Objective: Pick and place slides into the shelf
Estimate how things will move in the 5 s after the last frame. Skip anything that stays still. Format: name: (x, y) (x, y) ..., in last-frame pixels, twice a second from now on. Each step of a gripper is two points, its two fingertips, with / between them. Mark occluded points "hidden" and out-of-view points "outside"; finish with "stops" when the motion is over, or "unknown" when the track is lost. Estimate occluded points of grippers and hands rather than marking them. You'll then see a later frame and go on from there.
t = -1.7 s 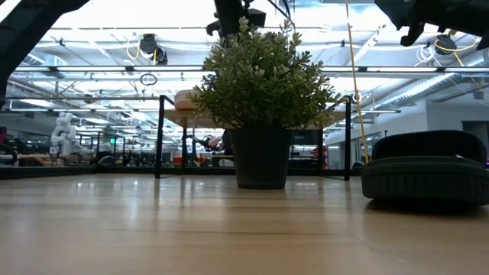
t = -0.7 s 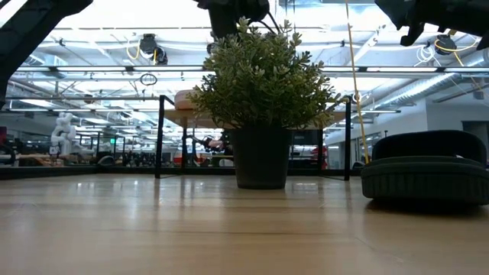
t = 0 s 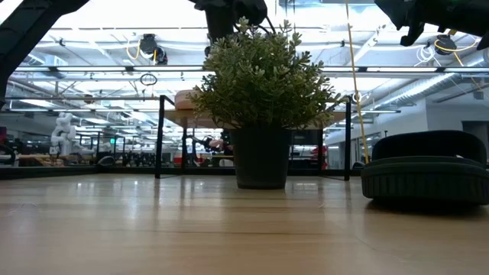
robot's left gripper: (230, 91)/(230, 91) (228, 92)/(228, 92) (224, 93)/(224, 93) (224, 93)/(224, 93) (222, 92)/(222, 92) (221, 91)/(221, 91) (221, 91)/(221, 91) (222, 92)/(222, 92) (220, 91)/(221, 93) (212, 64)/(214, 68) outside
robot's right gripper: outside outside/(376, 1) outside/(376, 1) outside/(376, 1) outside/(376, 1) outside/(376, 1) outside/(376, 1) outside/(376, 1) outside/(376, 1) outside outside

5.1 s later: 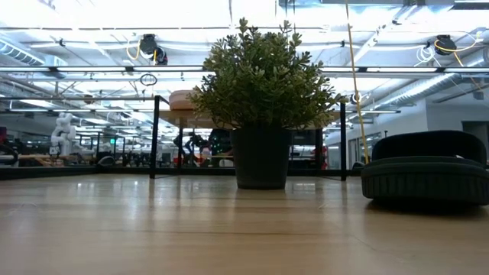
robot's right gripper: outside (396, 47)/(392, 56) (437, 97)/(434, 101) (440, 121)/(438, 120) (447, 139)/(444, 136) (446, 145)/(443, 141) (436, 147)/(435, 141) (432, 147)/(433, 141) (425, 149)/(425, 144) (431, 160)/(431, 153) (434, 159)/(434, 157)

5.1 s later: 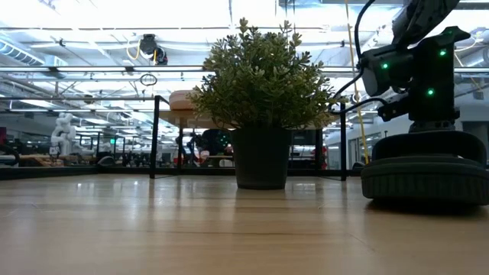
black slide sandal: (432, 162) (446, 134) (390, 61) (340, 73) (310, 81) (311, 86) (312, 91) (313, 93) (316, 99) stops
robot's right gripper: (435, 159)/(435, 158) (447, 135)/(447, 135) (391, 71)/(391, 71) (309, 59)/(309, 59) (301, 81)/(301, 81) (299, 94)/(299, 94) (304, 96)/(304, 96) (307, 96)/(307, 96) (311, 104)/(311, 104) stops

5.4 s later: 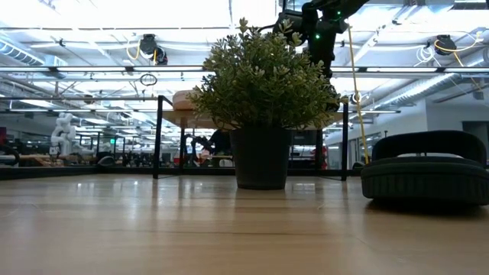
black slide sandal: (426, 168) (426, 168) (426, 168) (426, 168) (426, 168) (426, 168) (426, 168) (426, 168) (426, 168) (426, 168) (439, 164)
robot's right gripper: (312, 104)/(311, 101) (311, 104)/(309, 97) (308, 96)/(305, 85) (318, 54)/(316, 40) outside outside (457, 11)/(434, 37) (457, 73)/(438, 84) (453, 103)/(443, 103) (457, 125)/(447, 123) (468, 153)/(460, 145)

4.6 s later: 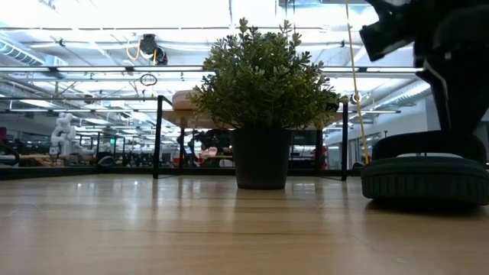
black slide sandal: (426, 168) (442, 163) (445, 149) (454, 124) (441, 65) (388, 54) (326, 57) (277, 60) hidden hidden hidden
robot's right gripper: (461, 132)/(451, 129) (468, 154)/(461, 146) (455, 151)/(453, 146) (463, 139)/(463, 139) (467, 81)/(467, 81) (338, 14)/(338, 14) (285, 27)/(285, 27) (281, 70)/(281, 70) (278, 90)/(278, 90) (283, 99)/(283, 99) (286, 104)/(286, 104)

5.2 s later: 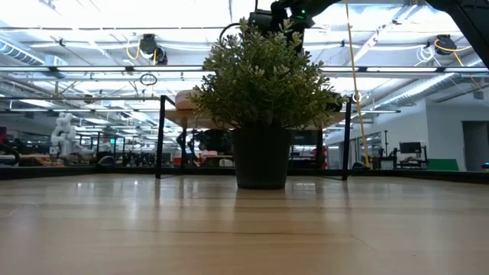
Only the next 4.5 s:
robot's right gripper: (286, 104)/(286, 104) (284, 105)/(284, 105) (281, 106)/(281, 106) (277, 108)/(279, 105) (272, 107)/(276, 103) (275, 114)/(278, 110) (269, 112)/(271, 108) (269, 111)/(273, 104) (268, 111)/(272, 103) (269, 97)/(274, 90)

